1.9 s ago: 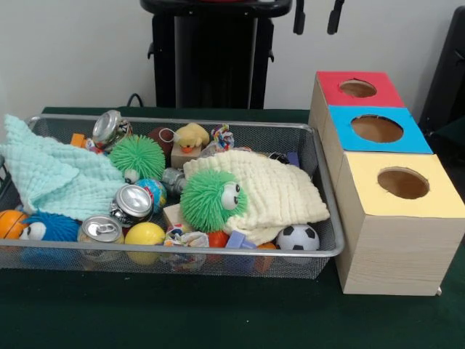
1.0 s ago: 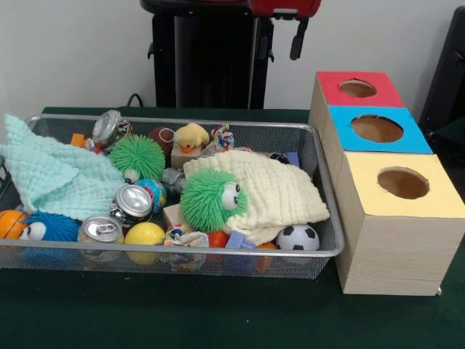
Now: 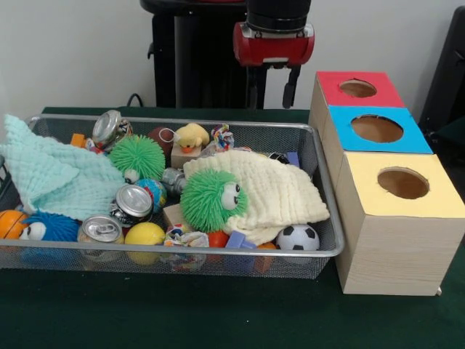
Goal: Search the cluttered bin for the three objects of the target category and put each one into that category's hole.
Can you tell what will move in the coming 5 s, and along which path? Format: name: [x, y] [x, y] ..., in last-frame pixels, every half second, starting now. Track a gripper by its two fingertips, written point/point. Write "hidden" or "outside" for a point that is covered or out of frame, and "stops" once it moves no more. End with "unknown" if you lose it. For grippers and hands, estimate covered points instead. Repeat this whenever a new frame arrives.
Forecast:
gripper: [279, 107]/[253, 108] [270, 130]/[244, 132] [243, 136]/[219, 138] [226, 138]/[203, 141] [216, 141]/[193, 144] [200, 135]/[177, 137] [184, 134]/[160, 136] [174, 138]/[150, 140] [190, 144]/[167, 147] [209, 140]/[187, 144] [209, 138]/[187, 143]

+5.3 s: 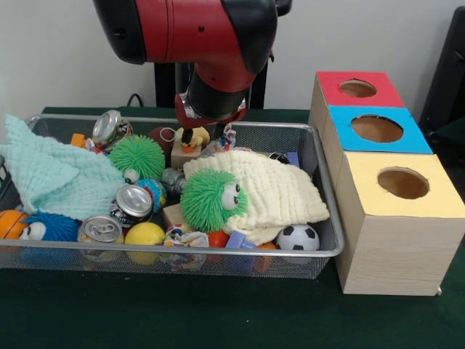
yellow plush duck: [192, 137] [193, 137] [191, 137] [192, 137] [192, 137] [193, 137] [194, 137] [193, 134] [192, 121] [215, 99] [264, 79]
gripper: [210, 138]/[188, 143] [211, 139]/[190, 144] [207, 139]/[186, 144] [200, 135]/[179, 140] [200, 140]/[179, 145] [193, 143]/[186, 145] [189, 144]/[189, 144] [188, 143]/[188, 143] [185, 128]/[185, 128] [210, 100]/[210, 100] [253, 85]/[253, 85]

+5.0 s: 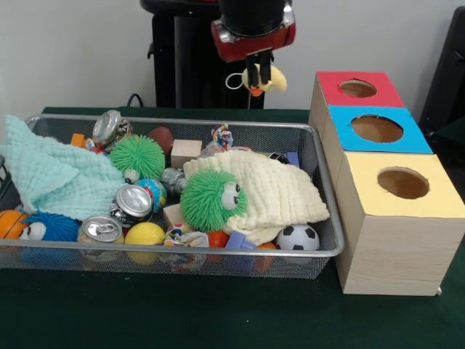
yellow plush duck: [264, 79] [320, 94] [358, 91] [378, 86] [378, 84] [367, 79] [361, 77] [358, 78] [359, 83] [360, 87] [360, 88]
gripper: [253, 85]/[253, 85] [314, 99]/[314, 99] [355, 95]/[355, 95] [378, 90]/[378, 90] [378, 93]/[378, 93] [364, 88]/[364, 88] [357, 87]/[357, 87] [354, 88]/[354, 88] [356, 96]/[356, 96] [359, 104]/[359, 104] [361, 103]/[358, 105]

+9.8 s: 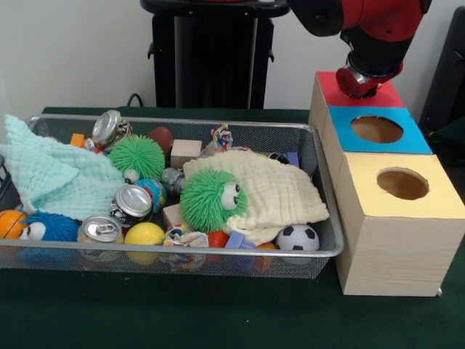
gripper: [358, 111]/[357, 112] [361, 108]/[353, 113] [361, 108]/[352, 113] [361, 107]/[352, 113] [361, 103]/[353, 109] [364, 89]/[355, 95] [363, 85]/[345, 95] [363, 85]/[346, 94] [357, 88]/[340, 97] [334, 98]/[317, 106] [290, 103]/[269, 109]

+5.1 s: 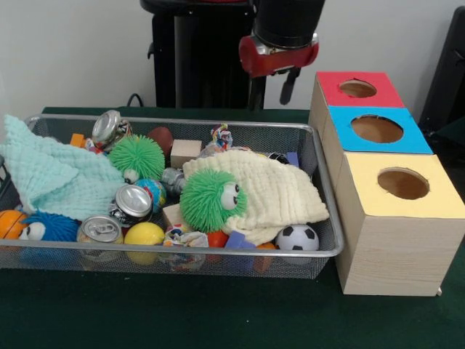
cream cloth: [259, 193] [259, 193] [259, 193] [259, 193] [259, 193] [258, 194] [256, 196] [255, 196] [256, 195] [241, 182] [211, 162]
green spiky ball with eyes: [213, 200] [213, 200] [213, 200] [213, 200] [213, 200] [213, 200] [212, 200] [211, 200] [211, 200] [200, 200] [177, 203]
gripper: [273, 106]/[251, 112] [263, 123]/[241, 129] [292, 151]/[272, 159] [303, 167]/[285, 175] [289, 179]/[271, 186] [280, 190]/[262, 198] [275, 206]/[257, 214] [266, 206]/[266, 206] [265, 205]/[265, 205] [244, 167]/[244, 167] [175, 131]/[175, 131]

